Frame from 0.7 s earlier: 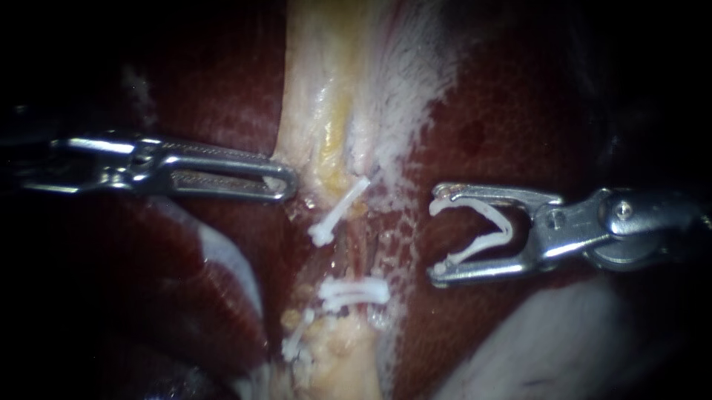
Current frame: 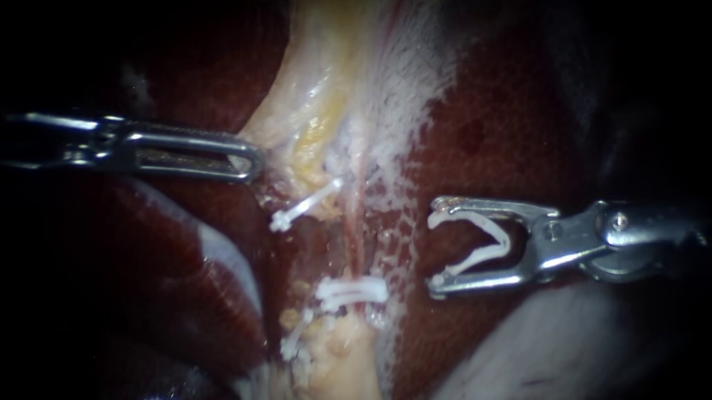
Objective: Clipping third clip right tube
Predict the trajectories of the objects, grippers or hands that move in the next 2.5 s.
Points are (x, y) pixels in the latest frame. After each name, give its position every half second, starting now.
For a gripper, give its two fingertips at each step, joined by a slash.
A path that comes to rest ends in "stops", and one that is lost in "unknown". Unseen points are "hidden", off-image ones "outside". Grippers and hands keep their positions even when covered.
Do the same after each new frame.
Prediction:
white surgical clip: (472, 243) (424, 253) (382, 254) (350, 261) (337, 267) (337, 263)
pale yellow gallbladder: (320, 100) (298, 100) stops
left gripper: (263, 164)/(260, 159) (215, 147)/(212, 141) (213, 156)/(211, 149) (214, 159)/(212, 153) stops
right gripper: (433, 204)/(429, 289) (388, 219)/(378, 291) (356, 219)/(338, 289) (329, 227)/(309, 296) (305, 241)/(297, 297) (303, 246)/(297, 284)

